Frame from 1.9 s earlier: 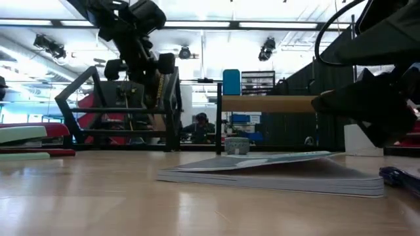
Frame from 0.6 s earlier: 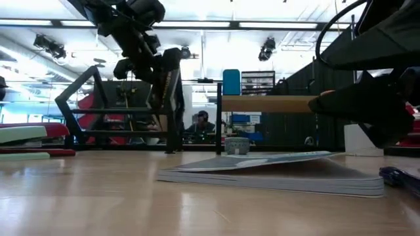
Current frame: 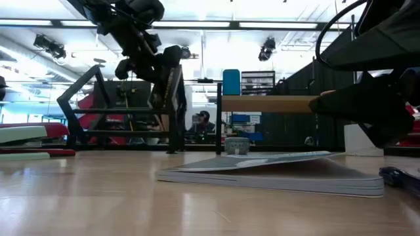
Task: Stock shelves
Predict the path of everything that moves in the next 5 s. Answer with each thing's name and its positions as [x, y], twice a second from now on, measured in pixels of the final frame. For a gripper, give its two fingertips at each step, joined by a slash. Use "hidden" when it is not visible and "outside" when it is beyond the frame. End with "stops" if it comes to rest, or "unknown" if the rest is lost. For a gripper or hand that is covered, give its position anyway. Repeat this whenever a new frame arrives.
light blue notebook: [270, 174] [270, 174] [270, 174] [270, 174] [270, 174] [270, 174] [287, 150] [322, 121] [322, 94] [311, 96] [309, 120]
Outsiders book with yellow lettering: [167, 97] [167, 97] [178, 94] [178, 94] [178, 94] hidden hidden [178, 94] stops
thin brown book: [159, 92] [159, 92] [172, 91] [172, 91] [172, 91] hidden hidden [172, 91] stops
black metal book rack: [121, 109] [121, 109] [131, 109] stops
purple ballpoint pen: [407, 180] [407, 180] [407, 180] [407, 180] [407, 180] [407, 180] [409, 181] hidden [417, 174] stops
left gripper: [156, 108]/[162, 106] [154, 107]/[165, 105] [163, 81]/[180, 75] [180, 40]/[192, 32] [188, 63]/[204, 54] [197, 132]/[223, 124] [214, 159]/[247, 141] [235, 148]/[267, 118] [249, 108]/[270, 76] [255, 92]/[269, 68] [259, 103]/[270, 88]
right gripper: [309, 103]/[312, 109] [309, 103]/[312, 109] [309, 103]/[312, 109] [307, 88]/[311, 95] [348, 120]/[354, 125] [359, 158]/[372, 164] [345, 165]/[363, 176] [346, 164]/[363, 175] [358, 167]/[375, 175] [367, 165]/[385, 173] [371, 158]/[389, 170]

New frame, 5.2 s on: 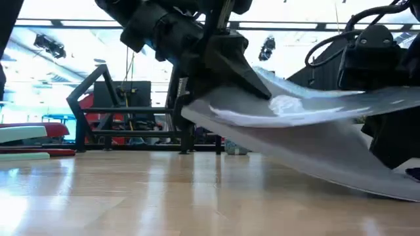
light blue notebook: [308, 131] [250, 14] [190, 24] [153, 63] [165, 89] [165, 93] [163, 95] [164, 96] [169, 95] [173, 94] [177, 93]
Outsiders book with yellow lettering: [178, 94] [178, 94] [178, 94] [178, 94] [178, 94] [178, 94] [178, 94] [178, 94] [181, 94] [183, 94] [190, 94]
thin brown book: [172, 91] [172, 91] [172, 91] [172, 91] [172, 91] [172, 91] [172, 91] [172, 91] [175, 91] [179, 92] [185, 92]
black metal book rack: [131, 109] [131, 109] [131, 109] [131, 109] [131, 109] [131, 109] [131, 109] [131, 109] [132, 109] [134, 109] [139, 108]
left gripper: [261, 108]/[270, 97] [224, 4]/[233, 1] [177, 15]/[185, 13] [146, 55]/[153, 54] [158, 81]/[165, 79] [159, 85]/[166, 83] [159, 86]/[168, 83] [159, 87]/[172, 83] [162, 86]/[175, 83] [166, 85]/[178, 83] [173, 79]/[187, 77]
right gripper: [373, 155]/[391, 168] [334, 117]/[340, 123] [318, 145]/[323, 152] [308, 161]/[312, 167] stops

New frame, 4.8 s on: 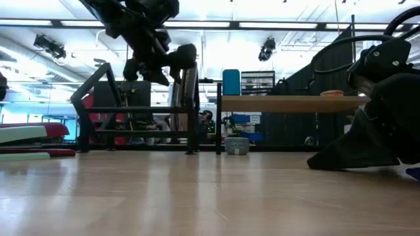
Outsiders book with yellow lettering: [184, 94] [193, 94] stops
black metal book rack: [135, 109] [141, 108] stops
light grey pen: hidden hidden hidden hidden hidden hidden hidden hidden [354, 180] [364, 178] [362, 119]
purple ballpoint pen: [417, 174] [417, 174] [417, 174] [417, 174] [417, 174] [413, 175] [409, 176] [393, 177] [358, 176] [349, 176] [348, 176]
left gripper: [168, 85]/[180, 83] [178, 69]/[191, 67] [187, 47]/[199, 44] [191, 19]/[197, 15] [215, 32]/[231, 21] [229, 42]/[250, 30] [237, 48]/[259, 35] [239, 50]/[261, 39] [238, 53]/[259, 41] stops
right gripper: [308, 161]/[312, 167] [308, 161]/[312, 167] [308, 161]/[312, 167] [302, 75]/[308, 78] outside outside [416, 170]/[419, 174] [417, 173]/[419, 180] [419, 176]/[419, 184] outside outside

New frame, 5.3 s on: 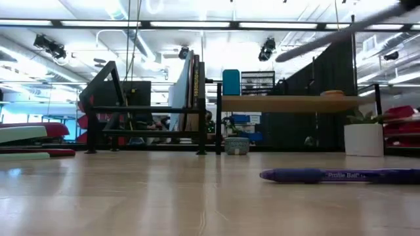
light grey pen: [348, 31] [293, 32] [270, 46] [265, 31] [268, 2] [274, 11] [272, 21] [268, 21] [265, 18] [265, 9] [267, 7]
left gripper: outside outside outside outside outside outside [254, 36]/[267, 39] [254, 44]/[263, 45] [256, 42]/[263, 42] [264, 31]/[270, 29] [267, 25]/[274, 24]
right gripper: [404, 5]/[411, 9] [313, 18]/[318, 19] [280, 35]/[285, 36] [275, 39]/[280, 39] outside outside [293, 5]/[298, 9] [287, 6]/[292, 10] [288, 14]/[294, 5] [277, 9]/[283, 0] [269, 1]/[275, 0]

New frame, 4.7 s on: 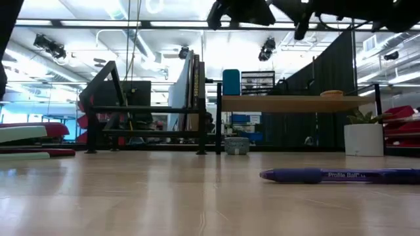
light grey pen: [266, 5] [269, 8] [267, 30] [264, 58] [268, 76] [268, 81] [268, 83] [268, 83] hidden hidden hidden
left gripper: [268, 25]/[274, 23] [267, 25]/[274, 25] [253, 32]/[268, 32] [249, 34]/[267, 35] [249, 34]/[268, 34] [250, 32]/[269, 31] [260, 34]/[275, 26] [303, 49]/[316, 8] [291, 110]/[312, 93] [336, 145]/[380, 149] [361, 174]/[388, 179]
right gripper: [268, 1]/[274, 0] [270, 0]/[276, 0] [265, 15]/[271, 16] [255, 51]/[263, 52] [258, 64]/[264, 66] [262, 41]/[268, 45] [264, 16]/[271, 21] outside outside outside outside

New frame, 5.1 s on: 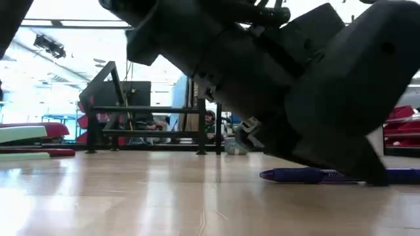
purple ballpoint pen: [348, 176] hidden hidden hidden hidden hidden [261, 1] [260, 20] [261, 69] [265, 79] [264, 82]
right gripper: outside outside [379, 1]/[387, 0] outside outside outside outside [253, 7]/[261, 6] [253, 56]/[261, 57] [255, 60]/[259, 64] [261, 20]/[265, 23]

